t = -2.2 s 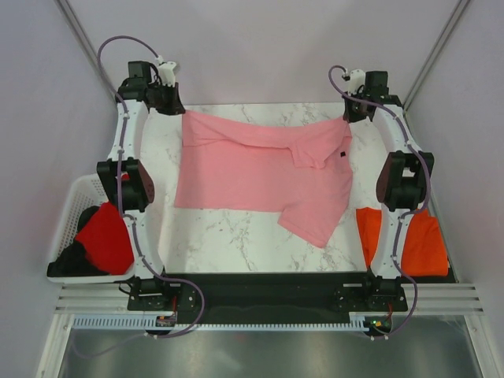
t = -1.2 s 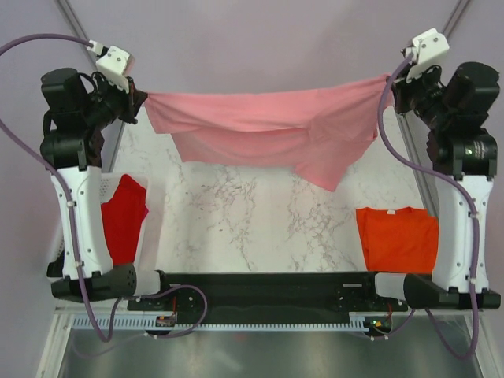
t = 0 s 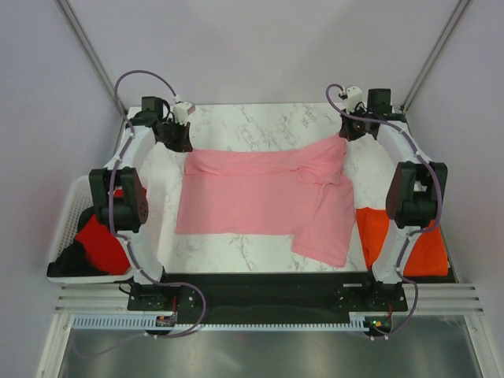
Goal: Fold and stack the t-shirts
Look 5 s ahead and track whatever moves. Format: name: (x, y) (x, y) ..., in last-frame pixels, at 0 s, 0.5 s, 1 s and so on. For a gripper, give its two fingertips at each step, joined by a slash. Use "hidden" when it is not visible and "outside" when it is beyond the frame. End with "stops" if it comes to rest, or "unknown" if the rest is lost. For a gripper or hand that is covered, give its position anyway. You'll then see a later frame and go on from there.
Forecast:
pink t-shirt: (272, 197) (273, 186) stops
robot's left gripper: (191, 149)/(191, 149) (188, 137)/(188, 137) (191, 138)/(191, 138) (177, 139)/(190, 144) (184, 151)/(192, 154) (183, 149)/(189, 151) (187, 151)/(191, 152) (190, 153)/(190, 153) (190, 151)/(190, 151) (184, 148)/(190, 150) (186, 152)/(191, 153)
robot's right gripper: (341, 134)/(341, 134) (337, 121)/(337, 121) (338, 123)/(338, 123) (339, 123)/(348, 120) (330, 127)/(337, 124) (321, 134)/(328, 131) stops

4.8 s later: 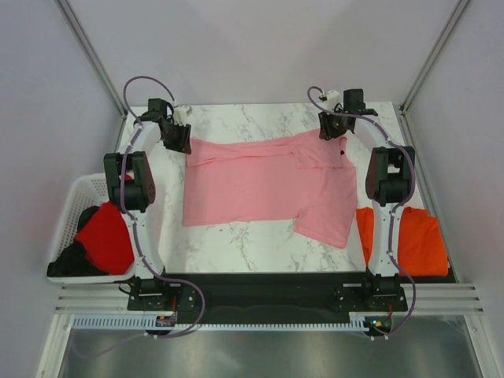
robot's left gripper: (185, 151)/(191, 152) (187, 151)/(192, 152) (188, 152)/(193, 153) (186, 152)/(190, 153) (188, 154)/(192, 155) (191, 156)/(191, 156) (191, 155)/(191, 155) (190, 153)/(191, 153) (191, 154)/(191, 154) (188, 153)/(188, 153) (187, 162)/(187, 162)

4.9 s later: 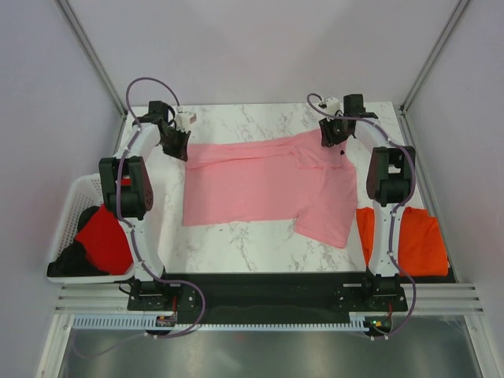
robot's left gripper: (187, 159)/(187, 159) (187, 173)/(187, 173) (181, 152)/(183, 153) (190, 171)/(195, 172) (185, 182)/(195, 184) (181, 188)/(192, 190) (177, 196)/(188, 199) (175, 210)/(186, 214) (179, 220)/(188, 222) (183, 226)/(190, 228) (186, 226)/(186, 226)
robot's right gripper: (322, 144)/(329, 141) (326, 144)/(332, 140) (327, 143)/(334, 139) (337, 207)/(340, 195) (347, 255)/(342, 242) (345, 252)/(340, 240) (341, 246)/(341, 246) (342, 244)/(342, 244) (342, 244)/(342, 244) (342, 244)/(342, 244) (342, 239)/(342, 239)

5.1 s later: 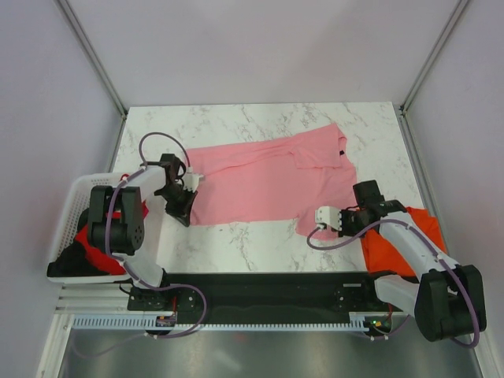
pink t-shirt: (274, 183) (274, 174) (273, 167) (273, 165) (273, 165) (273, 165) (272, 165) (272, 165) (272, 165) (270, 170) (266, 178)
robot's left gripper: (189, 224)/(189, 224) (192, 209)/(192, 209) (187, 194)/(187, 194) (184, 186)/(184, 186) (184, 186)/(184, 186) (181, 182)/(183, 183) (180, 176)/(183, 176) (199, 186)/(205, 189) (193, 197)/(200, 202) (194, 198)/(194, 198) (202, 216)/(202, 216)
robot's right gripper: (342, 230)/(342, 230) (347, 169)/(347, 169) (343, 142)/(343, 142) (337, 134)/(337, 134) (334, 125)/(334, 125) (328, 120)/(330, 117) (328, 138)/(333, 133) (327, 166)/(332, 161) (328, 165)/(333, 160) (328, 166)/(333, 161) (332, 157)/(336, 153)

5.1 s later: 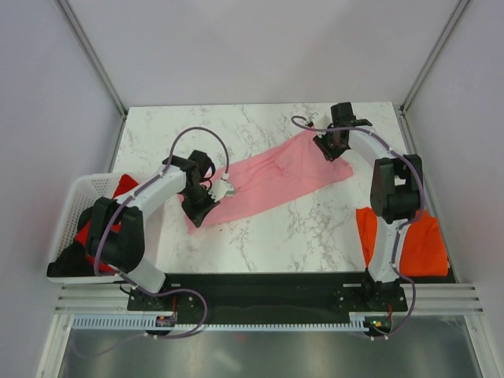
robot's left gripper: (199, 226)/(199, 226) (217, 240)/(217, 240) (255, 246)/(256, 252) (245, 239)/(246, 242) (245, 245)/(246, 248) (276, 246)/(277, 249) (290, 243)/(291, 248) (232, 193)/(244, 197) (225, 233)/(238, 229) (229, 242)/(241, 238) (235, 245)/(243, 242)
robot's right gripper: (326, 159)/(331, 155) (311, 150)/(315, 146) (289, 128)/(293, 123) (299, 127)/(305, 122) (297, 148)/(302, 144) (289, 136)/(294, 131) (286, 134)/(292, 130) (317, 143)/(326, 142) (305, 230)/(315, 234) (299, 244)/(309, 250) (294, 250)/(304, 255)

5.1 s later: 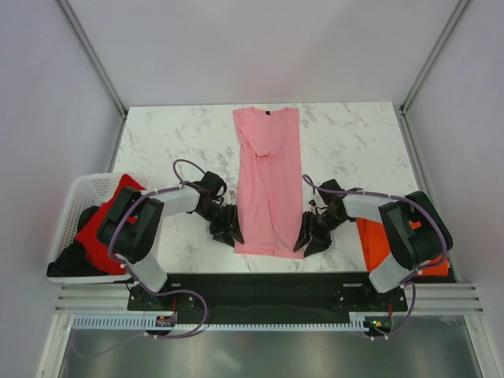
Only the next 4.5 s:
pink t-shirt: (269, 182) (269, 181) (269, 171) (269, 158) (269, 154) stops
robot's left gripper: (235, 245)/(243, 242) (241, 243)/(241, 243) (241, 217)/(241, 217) (244, 186)/(244, 186) (242, 169)/(242, 169) (240, 166)/(242, 165) (224, 171)/(239, 169) (231, 194)/(241, 188) (234, 198)/(243, 193) (239, 198)/(245, 194)
robot's right gripper: (294, 250)/(303, 255) (296, 248)/(297, 249) (296, 212)/(296, 212) (294, 182)/(294, 182) (292, 165)/(292, 165) (293, 160)/(293, 160) (301, 161)/(310, 162) (302, 195)/(309, 200) (299, 192)/(305, 197) (298, 192)/(303, 197)

